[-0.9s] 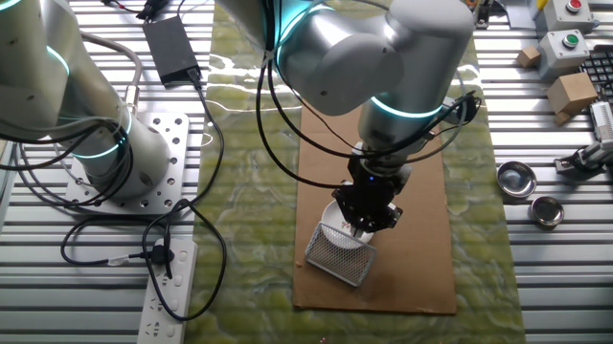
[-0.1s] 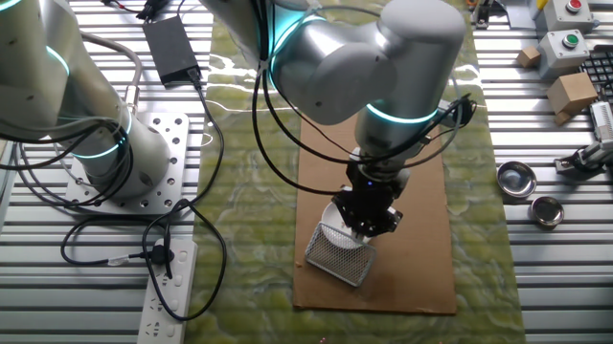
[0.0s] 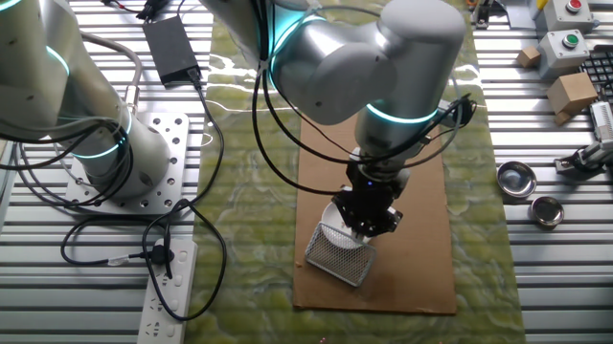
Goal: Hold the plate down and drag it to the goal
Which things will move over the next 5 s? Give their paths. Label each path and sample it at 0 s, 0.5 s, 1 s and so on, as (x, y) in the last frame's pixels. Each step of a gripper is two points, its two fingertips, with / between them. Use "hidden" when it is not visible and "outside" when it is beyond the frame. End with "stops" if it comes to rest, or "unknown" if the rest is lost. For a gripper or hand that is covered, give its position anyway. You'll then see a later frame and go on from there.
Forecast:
gripper: (359, 241)/(359, 241) (363, 245)/(363, 245) (362, 246)/(362, 246) (359, 246)/(359, 246) (352, 245)/(352, 245) (354, 241)/(354, 241) (355, 238)/(355, 238) (350, 241)/(350, 241) (347, 245)/(347, 245) stops

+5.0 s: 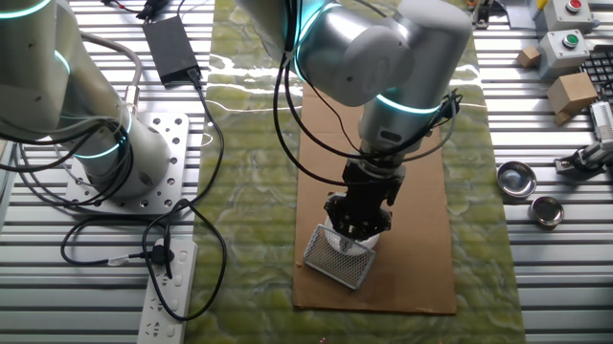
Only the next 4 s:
gripper: (345, 249)/(345, 249) (345, 250)/(345, 250) (346, 250)/(346, 250) (348, 244)/(348, 244) (356, 230)/(356, 230) (370, 205)/(370, 205) (370, 162)/(370, 162) (363, 132)/(363, 132) (363, 126)/(363, 126)

